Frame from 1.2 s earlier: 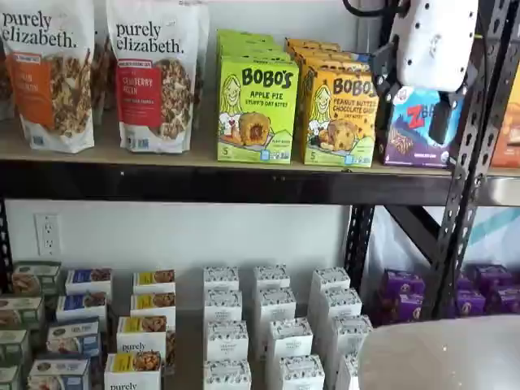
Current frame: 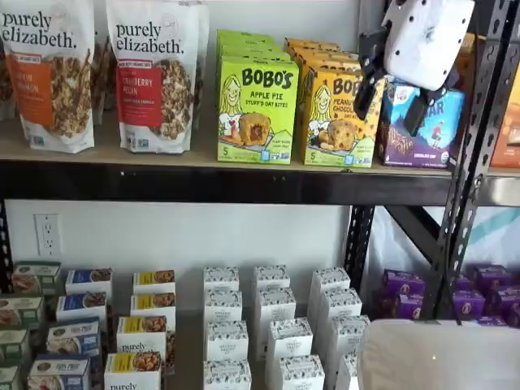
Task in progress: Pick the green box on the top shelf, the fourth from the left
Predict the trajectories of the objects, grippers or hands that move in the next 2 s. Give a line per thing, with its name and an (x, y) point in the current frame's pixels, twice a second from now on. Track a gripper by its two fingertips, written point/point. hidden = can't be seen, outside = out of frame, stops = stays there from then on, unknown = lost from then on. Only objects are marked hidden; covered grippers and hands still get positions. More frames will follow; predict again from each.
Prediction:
white gripper with black fingers: (361, 117)/(410, 133) (348, 107)/(398, 122) (331, 95)/(380, 108) (316, 83)/(365, 96) (301, 71)/(350, 84)

